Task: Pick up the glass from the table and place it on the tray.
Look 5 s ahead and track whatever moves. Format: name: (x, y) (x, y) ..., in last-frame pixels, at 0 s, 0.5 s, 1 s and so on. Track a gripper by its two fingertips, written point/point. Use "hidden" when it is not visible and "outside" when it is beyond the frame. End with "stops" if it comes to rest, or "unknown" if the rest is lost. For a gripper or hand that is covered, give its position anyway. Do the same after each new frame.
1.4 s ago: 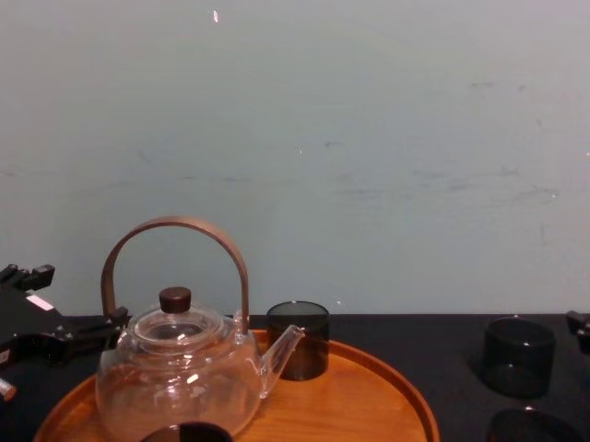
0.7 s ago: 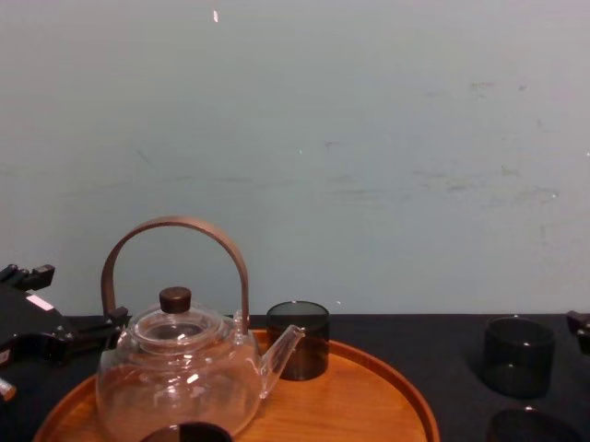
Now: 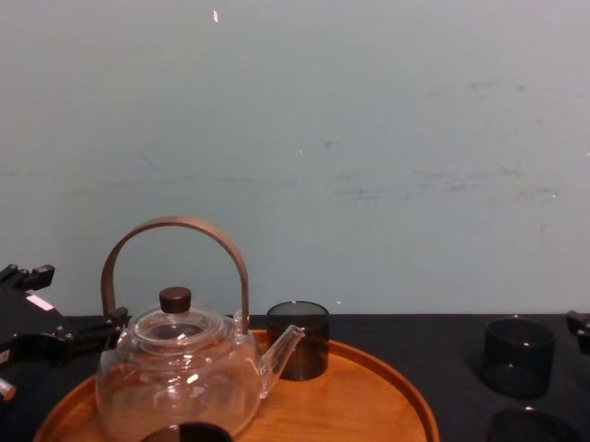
right gripper: (571, 320)/(588, 290) (567, 338)/(588, 305) (563, 356)/(588, 320) (545, 389)/(588, 349) (521, 428)/(585, 378) (513, 440)/(582, 398) (513, 440)/(583, 415) (510, 440)/(579, 429) (507, 440)/(573, 440) (503, 440)/(562, 440) (495, 440)/(549, 440)

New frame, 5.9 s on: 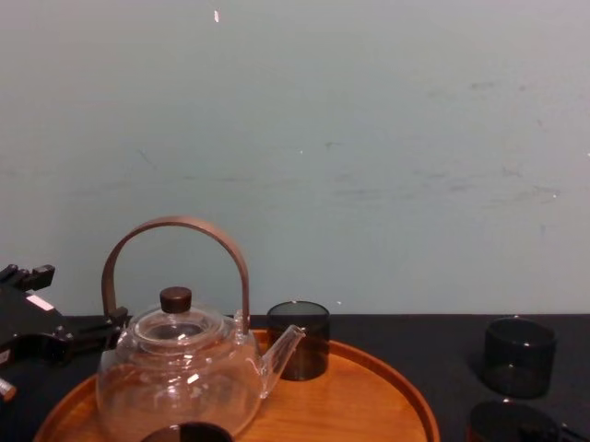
dark tinted glass: (513, 427) (509, 424) (495, 418) (444, 405) (393, 391) (355, 387) (334, 398) (310, 411) (300, 419) (300, 423) (300, 426)
right gripper: (481, 440)/(525, 438) (477, 440)/(521, 430) (462, 440)/(507, 419) (408, 433)/(458, 399) (353, 425)/(408, 380) (314, 425)/(371, 371) (294, 433)/(350, 383) (270, 439)/(327, 403) (260, 440)/(317, 416) (259, 440)/(317, 423) (257, 440)/(319, 425)

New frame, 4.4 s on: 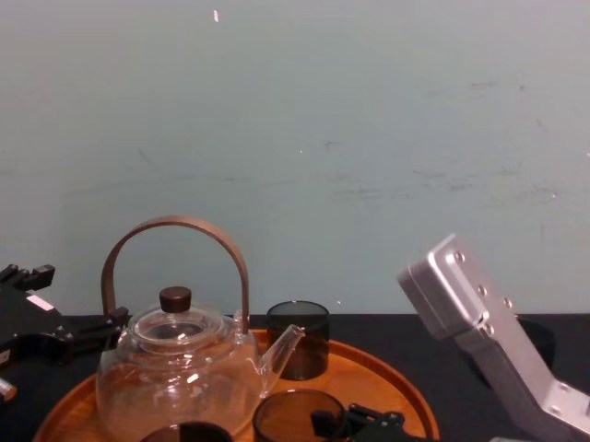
right gripper: (259, 440)/(316, 423) (258, 440)/(319, 424) (256, 440)/(322, 426) (299, 440)/(366, 424) (371, 440)/(438, 420) (450, 436)/(517, 406) (512, 406)/(573, 368) (536, 381)/(588, 347) (531, 376)/(588, 345) (526, 370)/(587, 343) (517, 364)/(581, 340)

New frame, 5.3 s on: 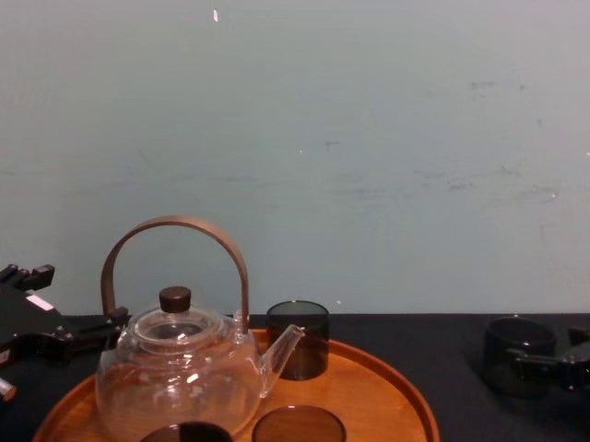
dark tinted glass: (518, 356) (518, 356) (518, 356) (518, 356) (518, 356) (510, 353) (474, 340) (435, 336) (397, 345) (372, 358) (358, 370)
right gripper: (511, 359)/(572, 335) (498, 357)/(557, 332) (490, 355)/(548, 331) (486, 354)/(543, 330) (488, 353)/(540, 330) (480, 351)/(532, 327) (444, 340)/(498, 313) (404, 338)/(458, 307) (367, 348)/(420, 314) (341, 362)/(395, 326) (327, 374)/(380, 337)

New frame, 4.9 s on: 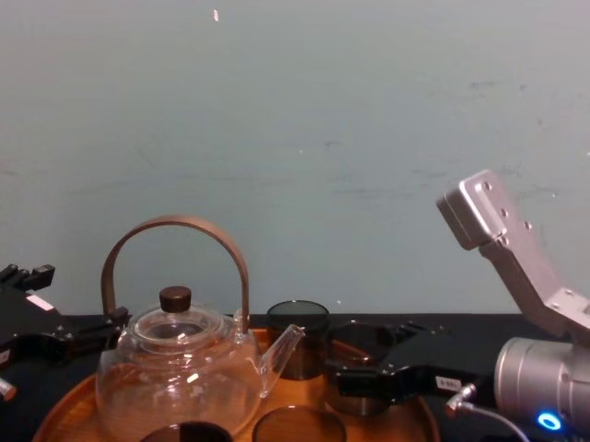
dark tinted glass: (360, 368) (350, 378) (347, 383) stops
right gripper: (329, 372)/(382, 335) (320, 381)/(372, 344) (316, 388)/(368, 350) (314, 392)/(366, 355) (317, 397)/(369, 359) (325, 404)/(379, 365) (333, 412)/(389, 370) (356, 399)/(414, 358) (380, 386)/(438, 346) (428, 365)/(487, 327) (514, 337)/(579, 308)

